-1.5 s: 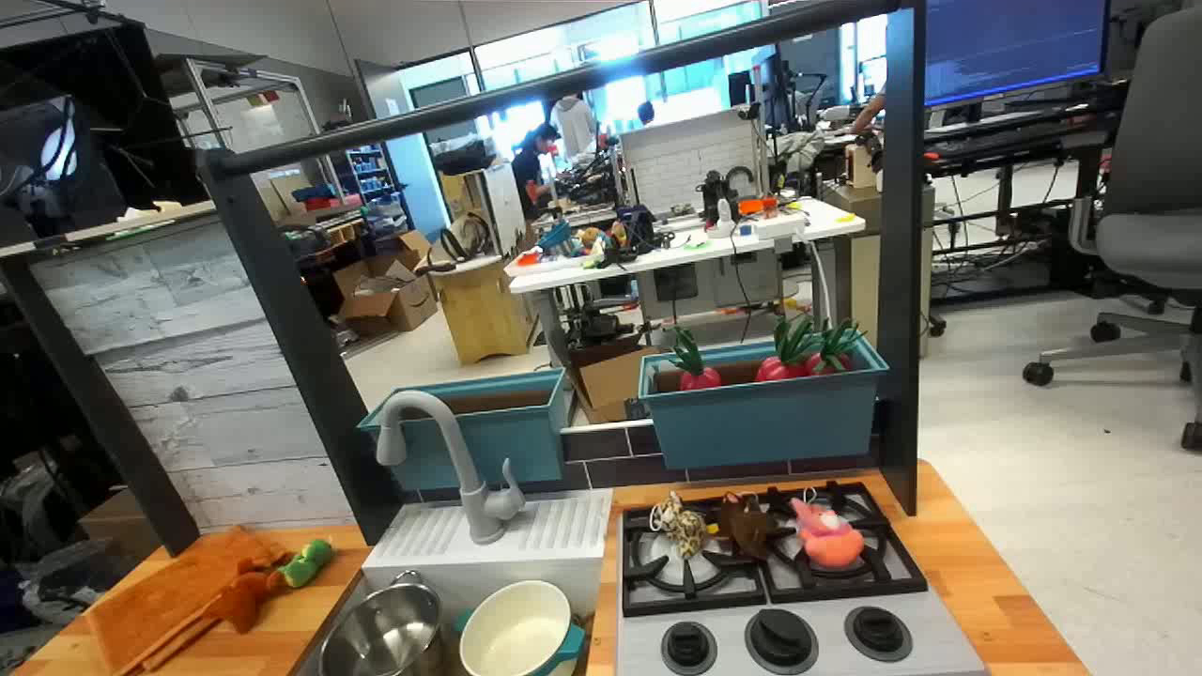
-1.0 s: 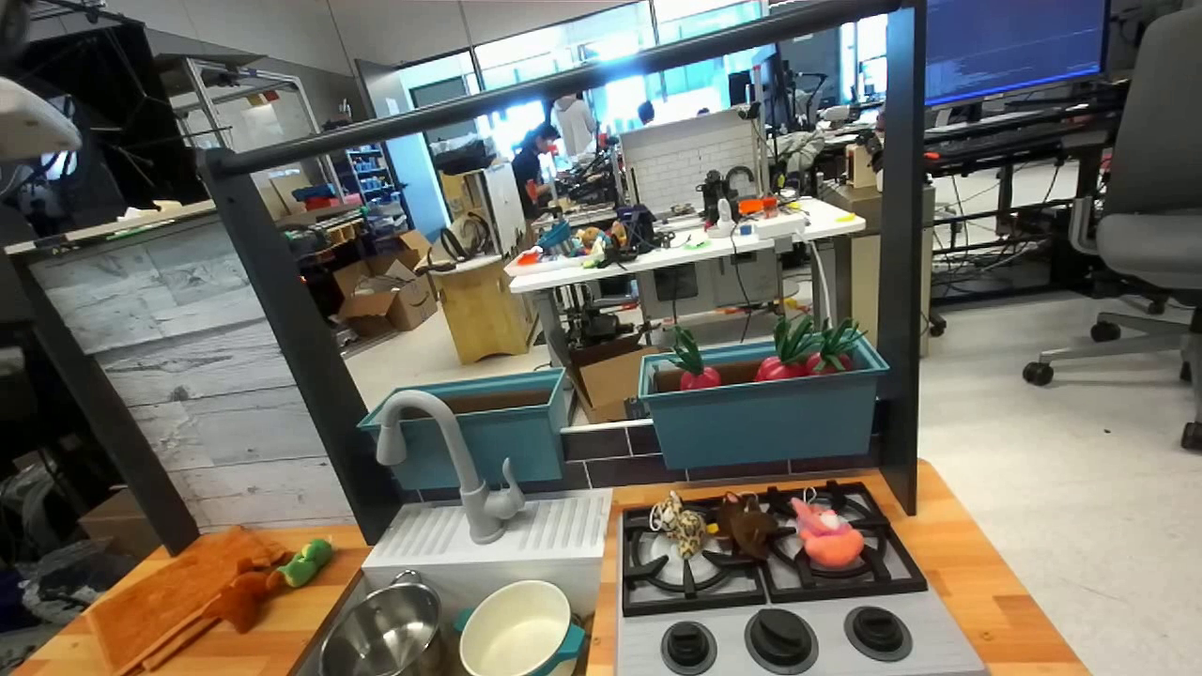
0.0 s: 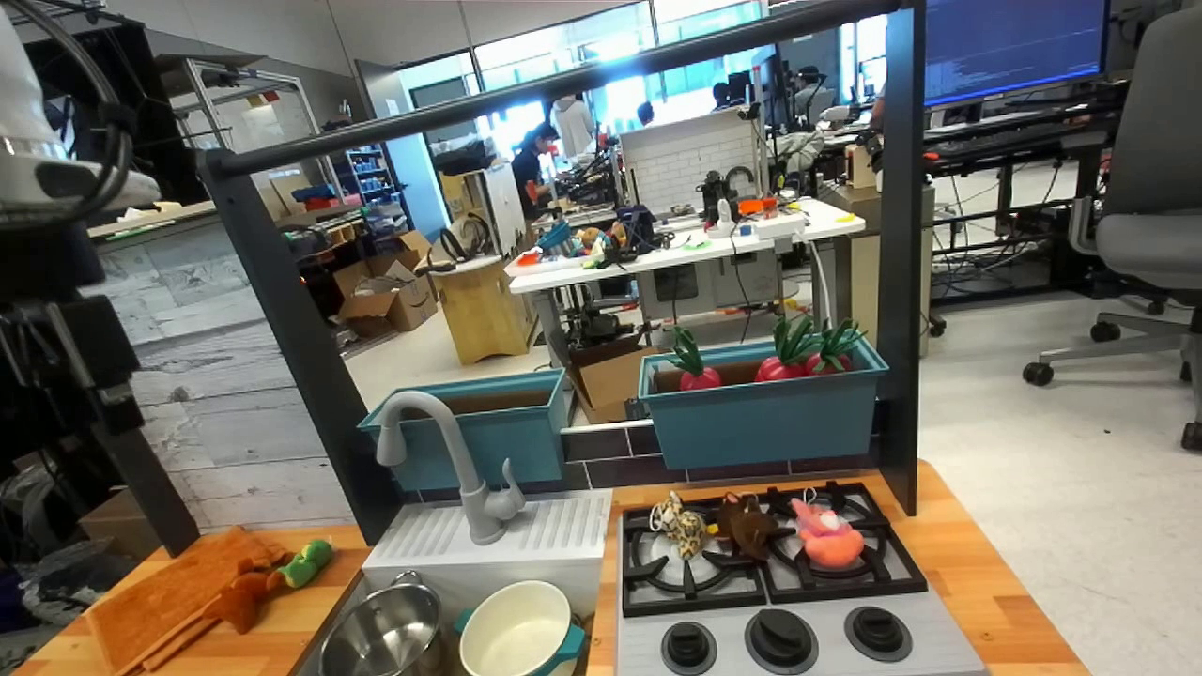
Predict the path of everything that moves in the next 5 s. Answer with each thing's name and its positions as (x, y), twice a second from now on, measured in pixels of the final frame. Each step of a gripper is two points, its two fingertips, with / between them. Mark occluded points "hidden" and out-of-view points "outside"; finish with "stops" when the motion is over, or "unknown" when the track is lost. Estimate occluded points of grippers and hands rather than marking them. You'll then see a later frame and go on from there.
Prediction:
brown plush toy: (244, 597) (244, 597) (244, 597) (241, 595) (237, 592) (233, 589) (230, 590) (238, 594) (235, 596) (285, 599) (391, 627)
gripper: (130, 426)/(88, 423) (223, 532)/(202, 524) (258, 513)/(235, 498) (302, 594)/(273, 578) (290, 586)/(255, 573) (279, 559)/(239, 548) (263, 585)/(224, 572) (266, 587)/(252, 580) (254, 582)/(253, 581) (309, 600)/(309, 599) (412, 617)/(413, 616)

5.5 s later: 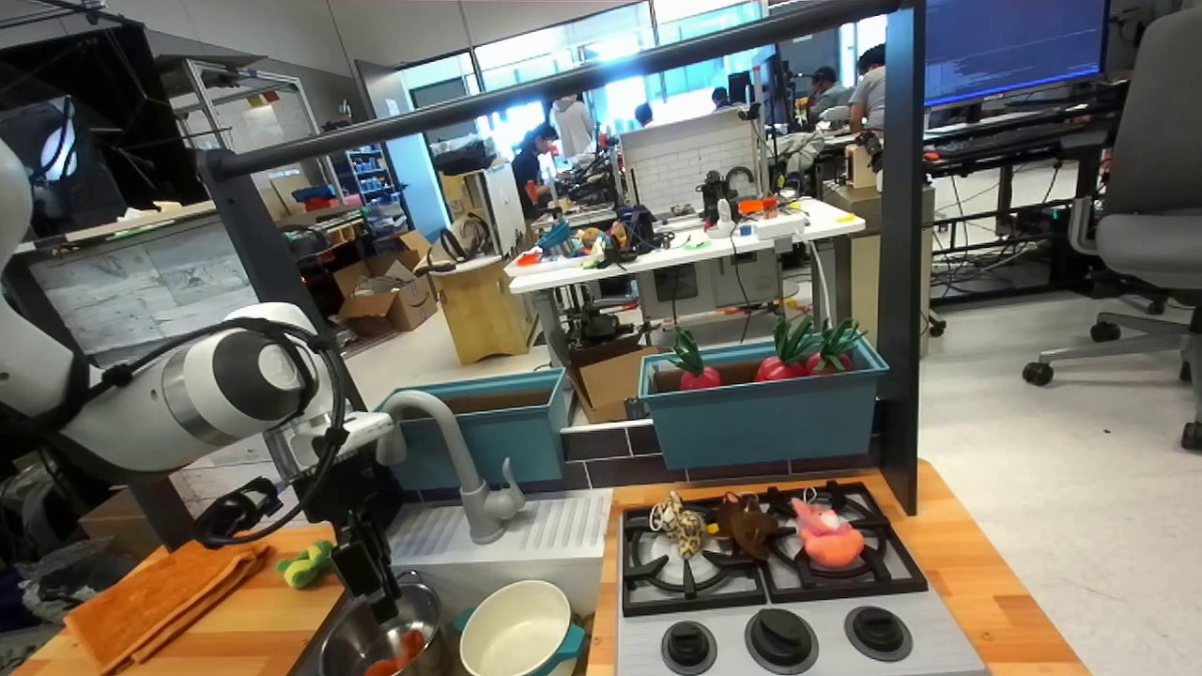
green plush toy: (310, 563) (310, 563) (310, 563) (310, 563) (310, 563) (306, 568) (295, 579) (342, 587) (382, 620) (387, 646) (387, 646)
gripper: (393, 616)/(396, 600) (319, 545)/(307, 520) (323, 543)/(295, 527) (327, 570)/(295, 552) (330, 578)/(308, 564) (327, 573)/(321, 570) (306, 582)/(303, 580) (364, 606)/(364, 605) (391, 626)/(389, 622) (294, 556)/(279, 544) (187, 521)/(156, 509)

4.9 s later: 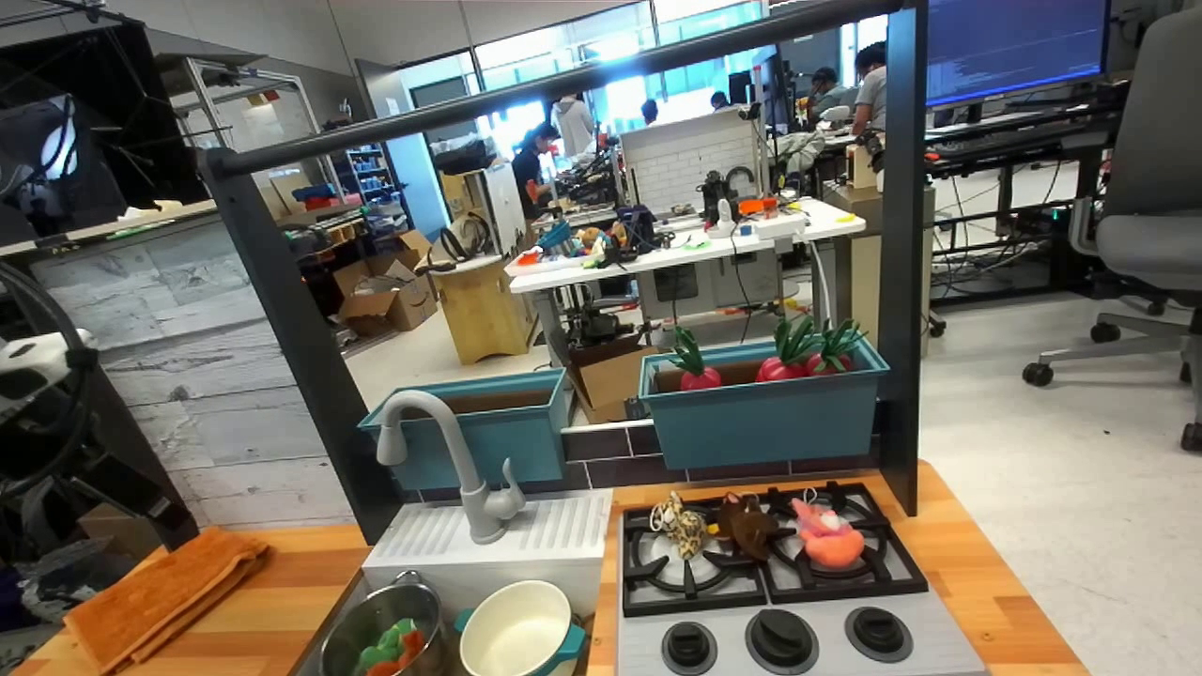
orange cloth: (163, 597) (163, 597) (163, 597) (163, 597) (163, 597) (163, 597) (163, 597) (166, 597) (186, 598) (224, 600) (240, 604)
gripper: (184, 519)/(153, 507) (201, 517)/(156, 508) (212, 530)/(183, 515) (203, 556)/(182, 539) (170, 599)/(153, 584) (170, 604)/(164, 584) (123, 591)/(113, 558) (169, 602)/(158, 571) (189, 611)/(179, 581) (264, 633)/(263, 598) (236, 633)/(230, 590)

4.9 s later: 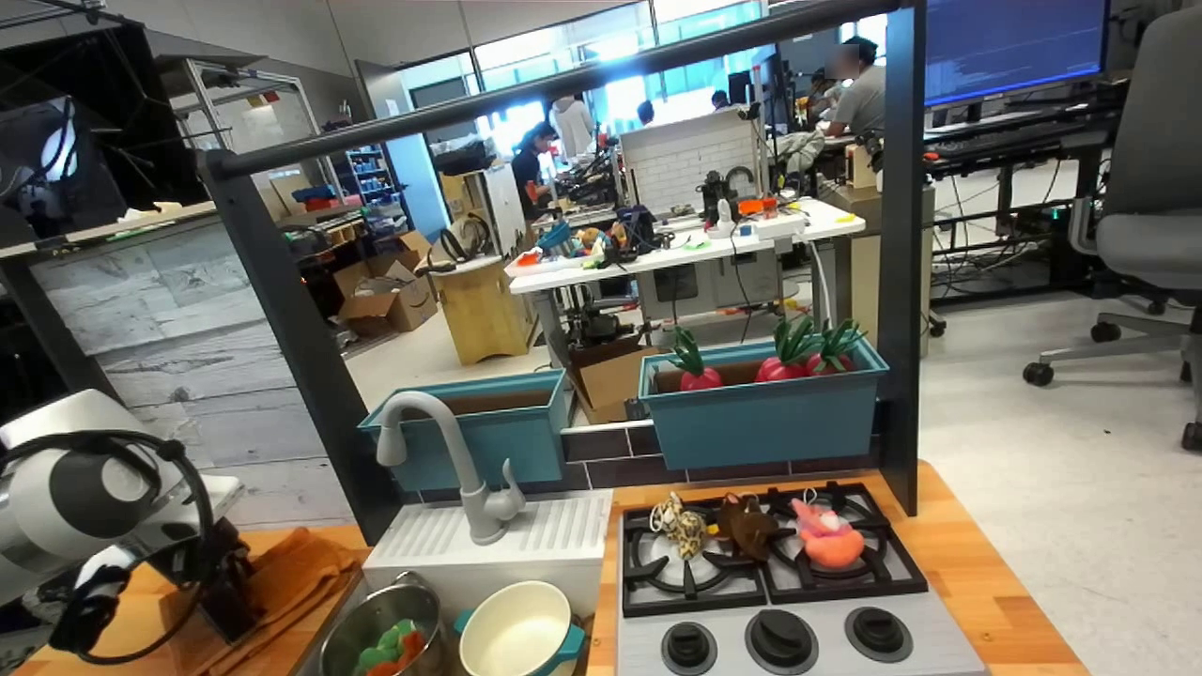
orange cloth: (263, 603) (176, 606) (192, 608) (256, 610) (270, 604) (283, 598) (278, 595) (150, 605) (121, 614) (116, 624) (114, 633)
gripper: (274, 631)/(267, 593) (139, 645)/(138, 595) (258, 624)/(268, 570) (237, 657)/(260, 605) (129, 660)/(146, 611) (260, 637)/(277, 589) (293, 621)/(304, 577) (149, 636)/(156, 594) (219, 623)/(225, 581) (260, 625)/(259, 589) (108, 674)/(91, 648)

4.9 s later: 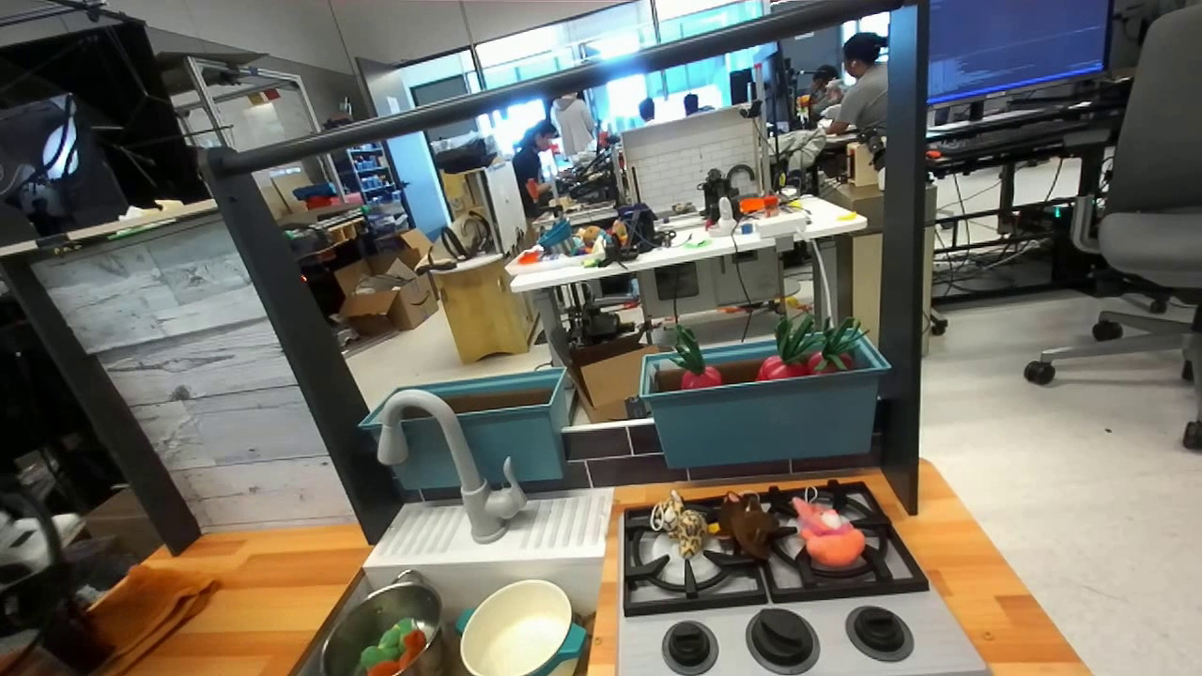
orange cloth: (113, 633) (132, 637) (255, 637) (197, 637) (251, 612) (279, 597) (200, 601) (190, 593) (244, 584) (143, 614) (176, 612)
gripper: (126, 668)/(110, 640) (140, 674)/(130, 647) outside/(253, 652) outside/(171, 644) (195, 647)/(202, 609) (328, 620)/(338, 577) (193, 633)/(192, 593) (195, 613)/(193, 573) (307, 606)/(308, 564) (143, 651)/(133, 614) (184, 648)/(175, 611)

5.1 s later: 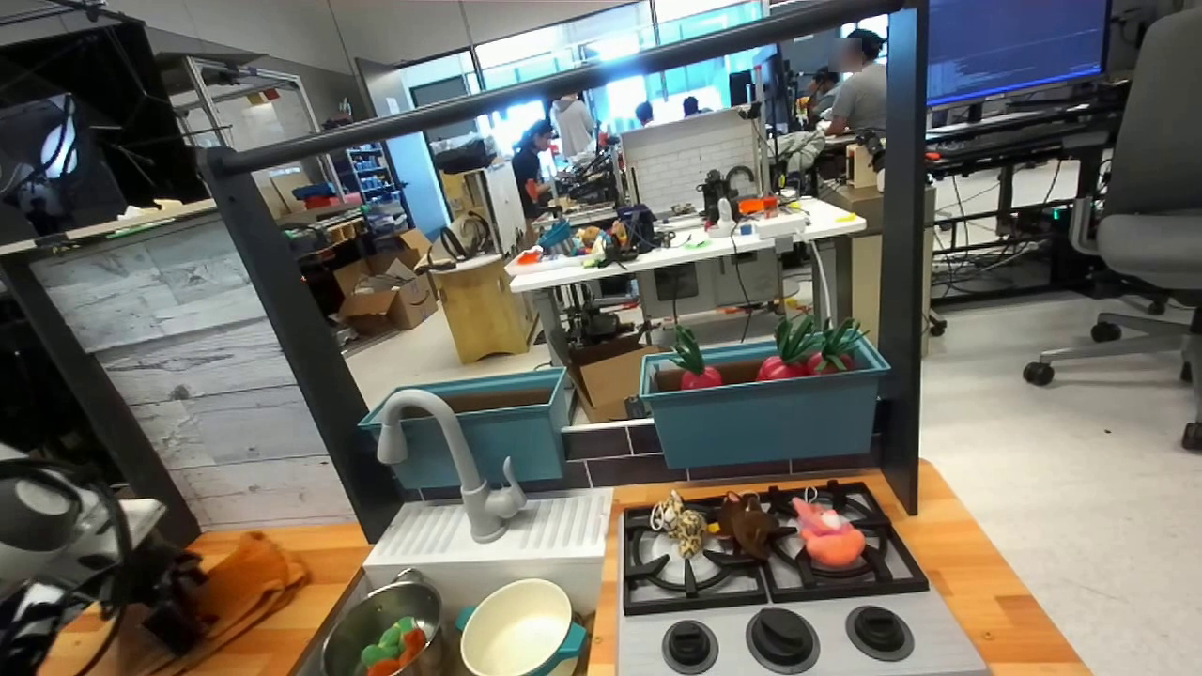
orange cloth: (207, 605) (286, 601) (178, 615) (198, 602) (258, 595) (245, 592) stops
gripper: (231, 638)/(226, 599) (316, 631)/(314, 591) (145, 664)/(133, 626) (241, 621)/(241, 574) (248, 600)/(241, 555) (111, 543)/(91, 502) (123, 513)/(103, 477) (239, 625)/(242, 581) (241, 626)/(241, 585) (292, 541)/(291, 537) (346, 504)/(340, 495)

